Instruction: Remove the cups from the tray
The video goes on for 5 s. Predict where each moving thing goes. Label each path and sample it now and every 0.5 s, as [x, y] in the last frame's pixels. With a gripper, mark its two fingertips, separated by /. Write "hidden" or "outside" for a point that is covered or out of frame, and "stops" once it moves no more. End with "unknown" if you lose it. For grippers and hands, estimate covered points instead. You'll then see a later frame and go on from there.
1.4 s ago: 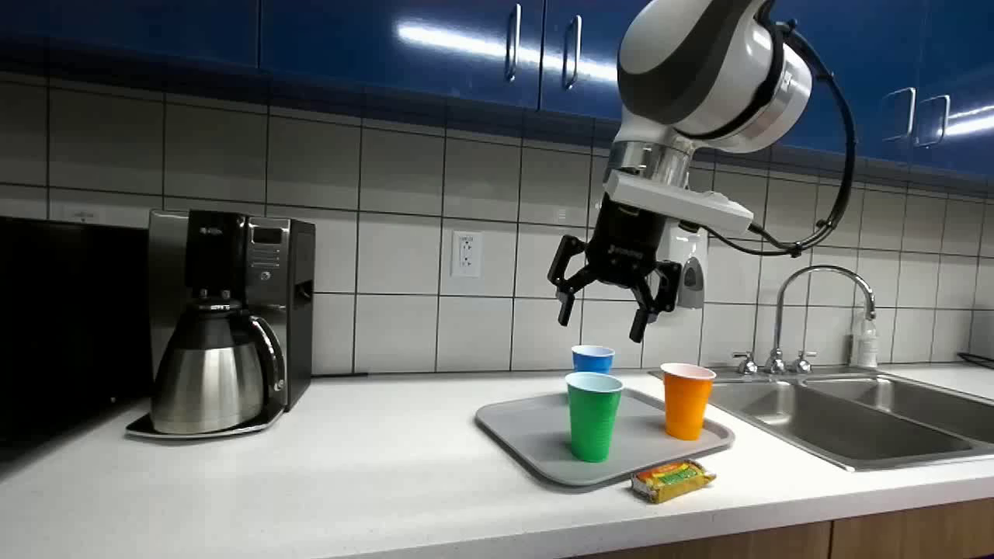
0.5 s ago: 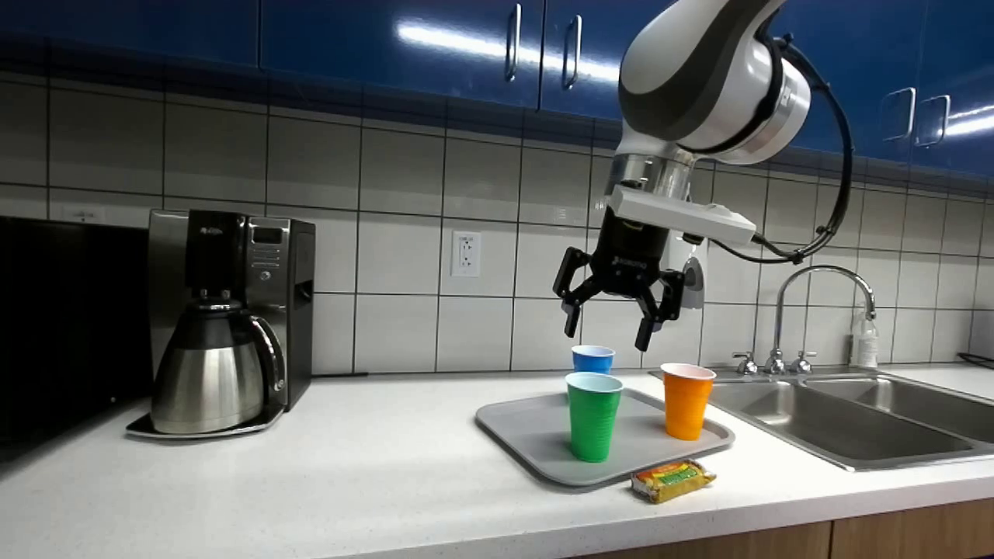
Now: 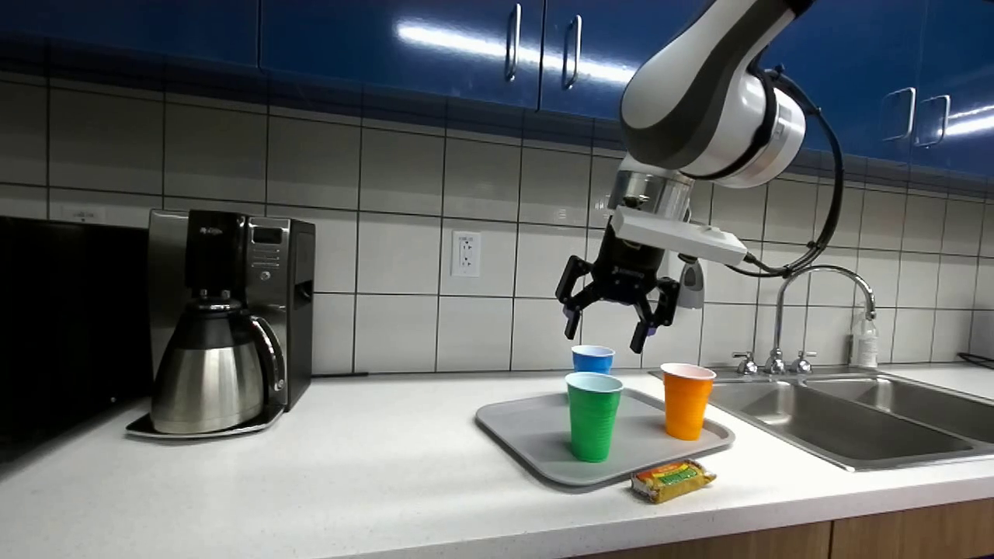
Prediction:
green plastic cup: [592, 416] [592, 416] [592, 416] [592, 416] [592, 416] [592, 416] [595, 416] [606, 419] [598, 414] [588, 409] [576, 403]
gripper: [631, 349]/[572, 338] [629, 347]/[577, 338] [625, 346]/[578, 336] [616, 350]/[572, 339] [612, 363]/[570, 355] [609, 378]/[567, 372] [605, 390]/[567, 386] [597, 401]/[582, 400] [590, 394]/[587, 393] [582, 384]/[580, 384] [572, 370]/[570, 370]

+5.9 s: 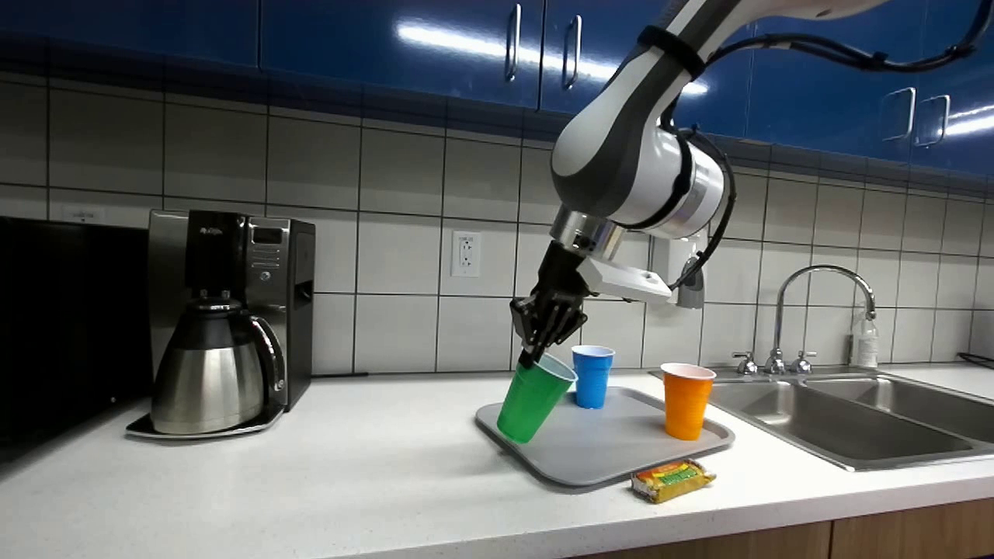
green plastic cup: [534, 398] [511, 400] [488, 402] [467, 402] [452, 408] [450, 413] [446, 413] [437, 413] stops
gripper: [528, 365]/[525, 365] [507, 380]/[504, 380] [479, 373]/[477, 373] [460, 374]/[457, 375] [445, 381]/[442, 382] [441, 388]/[438, 389] [433, 389]/[431, 390] [427, 388]/[422, 391] [440, 388]/[413, 405] [445, 377]/[405, 402] [448, 373]/[406, 394]

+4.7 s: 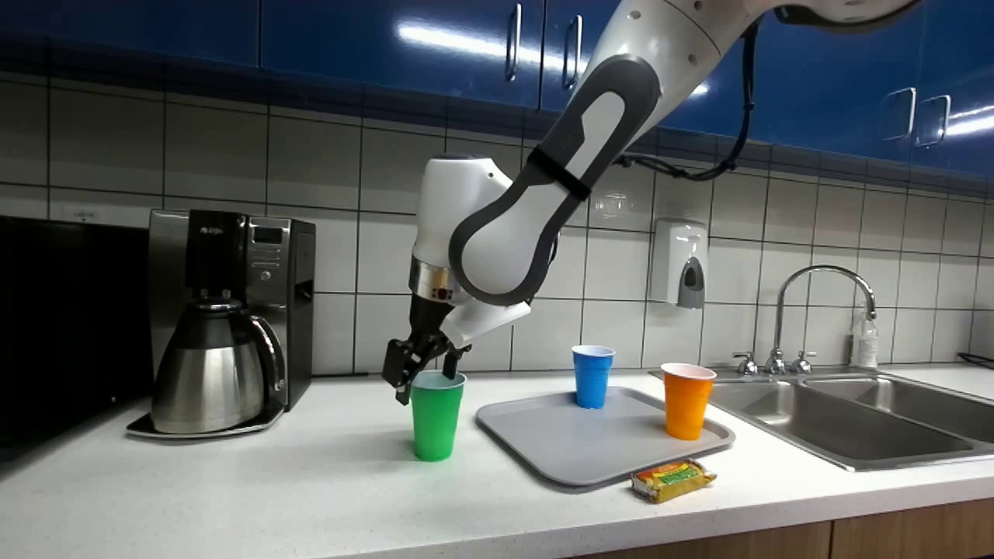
gripper: [445, 376]/[405, 401] [450, 368]/[407, 387] [456, 348]/[412, 361] [477, 338]/[432, 347] [514, 335]/[471, 344] [547, 334]/[505, 342] [574, 337]/[534, 345] [589, 332]/[550, 340] [606, 332]/[569, 339] [622, 336]/[583, 342] [617, 334]/[579, 339]

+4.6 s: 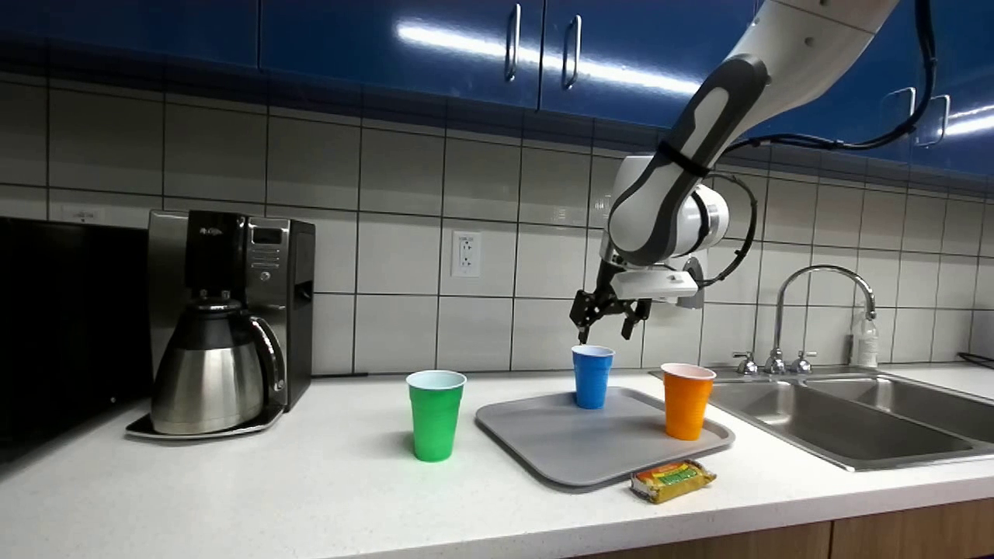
blue plastic cup: [592, 376] [592, 376] [592, 376] [592, 376] [592, 376] [592, 377] [591, 377] [590, 372] [594, 363] [607, 360] [625, 361]
gripper: [622, 336]/[584, 342] [615, 335]/[577, 340] [607, 344]/[570, 348] [599, 353]/[562, 357] [590, 362]/[561, 366] [578, 368]/[571, 369] [574, 366]/[573, 366] [573, 360]/[572, 360] [576, 350]/[575, 350] [591, 347]/[589, 347] [610, 349]/[609, 349]

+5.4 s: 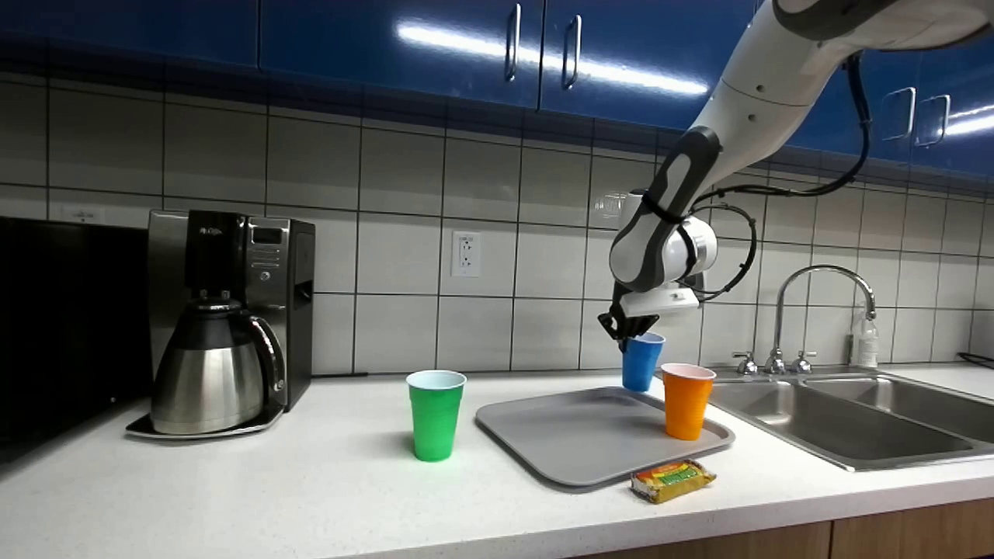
blue plastic cup: [640, 362] [656, 361] [671, 365] [677, 371] [683, 377] stops
gripper: [623, 350]/[622, 350] [639, 351]/[638, 351] [653, 356]/[652, 356] [665, 360]/[664, 360] [667, 368]/[666, 369] [676, 370]/[660, 375] [684, 362]/[649, 373] [680, 355]/[646, 367] [677, 344]/[643, 356] [670, 332]/[634, 343] [660, 332]/[623, 341]

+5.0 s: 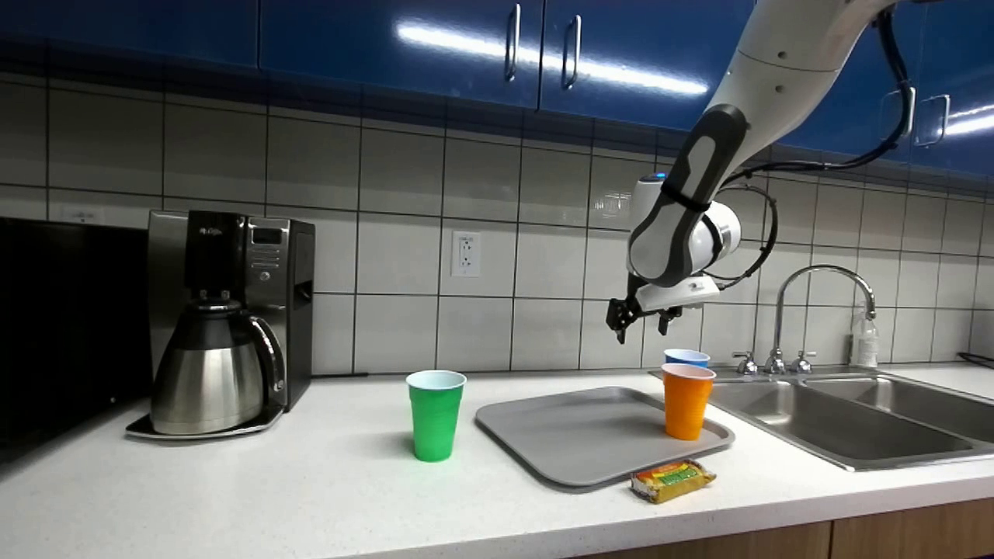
gripper: [660, 332]/[623, 341] [659, 331]/[620, 339] [665, 327]/[624, 332] [672, 338]/[629, 341] [676, 347]/[631, 350] [682, 358]/[637, 361] [687, 366]/[642, 370] [691, 373]/[645, 378] [692, 385]/[655, 388] [681, 392]/[672, 392] [678, 391]/[676, 391]

